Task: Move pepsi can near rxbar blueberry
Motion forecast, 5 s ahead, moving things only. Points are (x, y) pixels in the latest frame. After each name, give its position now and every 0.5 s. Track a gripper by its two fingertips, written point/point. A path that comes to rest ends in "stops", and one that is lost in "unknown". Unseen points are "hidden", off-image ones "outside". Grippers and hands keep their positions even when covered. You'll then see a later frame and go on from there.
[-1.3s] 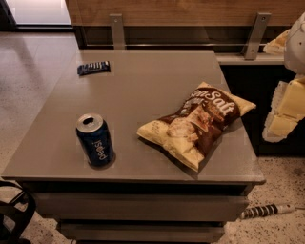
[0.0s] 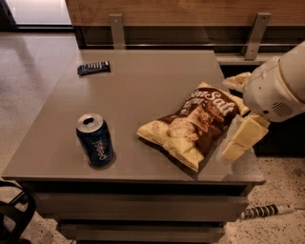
blue pepsi can: (95, 141) (95, 141) (95, 141) (95, 141) (95, 141) (95, 141) (95, 141) (95, 141) (95, 139) (94, 138) (97, 126)
robot gripper: (220, 159)/(224, 82) (201, 160)/(207, 90) (187, 154)/(194, 85) (177, 155)/(185, 84) (155, 160)/(164, 91) (128, 168)/(136, 101) (105, 171)/(117, 103) (94, 166)/(105, 107) (84, 152)/(94, 117) (83, 149)/(94, 119) (86, 135)/(97, 107)

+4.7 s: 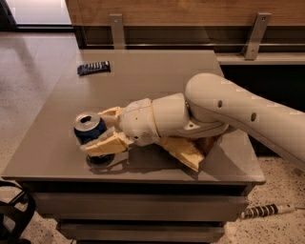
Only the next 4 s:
blue pepsi can: (94, 138) (99, 120) (103, 101) (113, 81) (134, 57) (137, 57) (130, 59) (123, 59) (122, 59)
robot gripper: (83, 149)/(93, 119) (88, 129)/(98, 102) (92, 109)/(103, 84) (103, 86)/(114, 65) (124, 59)/(135, 44) (128, 58)/(138, 45) (121, 59)/(132, 46) (115, 60)/(125, 47) (112, 61)/(123, 47)

